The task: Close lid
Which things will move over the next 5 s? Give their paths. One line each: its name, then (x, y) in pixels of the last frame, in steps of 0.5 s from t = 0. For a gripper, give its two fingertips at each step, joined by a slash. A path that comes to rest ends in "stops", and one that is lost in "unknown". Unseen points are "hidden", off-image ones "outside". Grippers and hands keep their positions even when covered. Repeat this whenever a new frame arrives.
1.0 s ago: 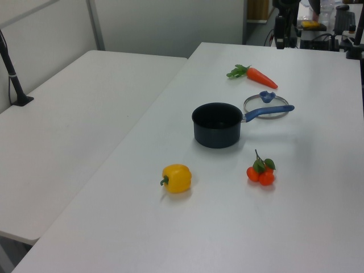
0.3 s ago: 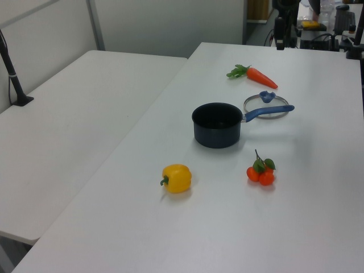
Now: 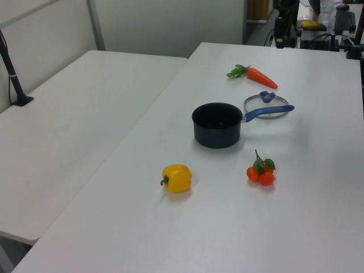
glass pot lid with blue knob: (266, 106) (266, 106) (266, 106) (266, 106) (266, 106) (267, 106) (269, 92) (253, 83) (234, 89) (222, 103) (218, 109)
gripper: (287, 37)/(280, 48) (283, 56)/(276, 67) (277, 76)/(271, 87) (271, 86)/(266, 98) (269, 93)/(264, 101) (269, 94)/(265, 102) (272, 82)/(267, 89) (255, 67)/(252, 74) (236, 75)/(233, 84) (223, 90)/(221, 99) (219, 95)/(217, 104)

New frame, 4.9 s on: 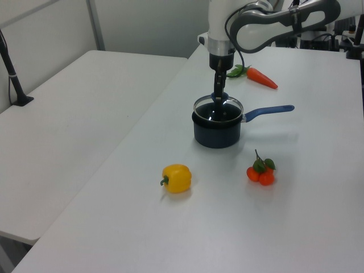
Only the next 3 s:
gripper: (220, 94)/(218, 103) (218, 98)/(216, 107) (217, 99)/(216, 108) (217, 100)/(216, 109) (218, 94)/(215, 109) (232, 72)/(226, 85) (273, 38)/(265, 50)

